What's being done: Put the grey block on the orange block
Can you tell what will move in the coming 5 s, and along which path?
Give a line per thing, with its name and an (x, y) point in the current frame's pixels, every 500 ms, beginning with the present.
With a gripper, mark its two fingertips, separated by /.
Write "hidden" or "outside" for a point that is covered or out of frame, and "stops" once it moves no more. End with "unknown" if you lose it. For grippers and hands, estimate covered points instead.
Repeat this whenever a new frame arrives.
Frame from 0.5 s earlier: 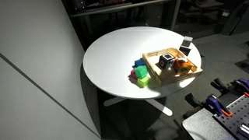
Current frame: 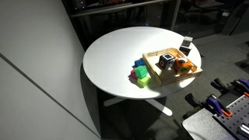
black robot gripper: (224, 16)/(235, 18) (224, 16)/(234, 18) (223, 16)/(233, 19) (220, 16)/(230, 18) (217, 16)/(227, 19) (217, 20)/(227, 22) (213, 21)/(223, 24) (208, 22)/(218, 25) (202, 24)/(211, 28) (196, 26)/(204, 29) (190, 28)/(198, 32)

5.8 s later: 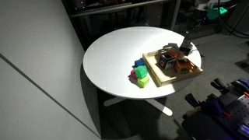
grey block: (187, 42) (187, 42) (187, 42) (187, 42) (183, 41) (179, 40) (174, 40) (172, 44) (172, 49) stops
black robot gripper: (186, 35)/(193, 39) (186, 37)/(191, 41) (185, 39)/(189, 43) (186, 39)/(187, 42) (182, 39)/(184, 42) (178, 38)/(180, 41) (173, 38)/(174, 41) (172, 42)/(173, 44) (172, 46)/(173, 48) (171, 46)/(174, 49) (174, 41)/(177, 45)

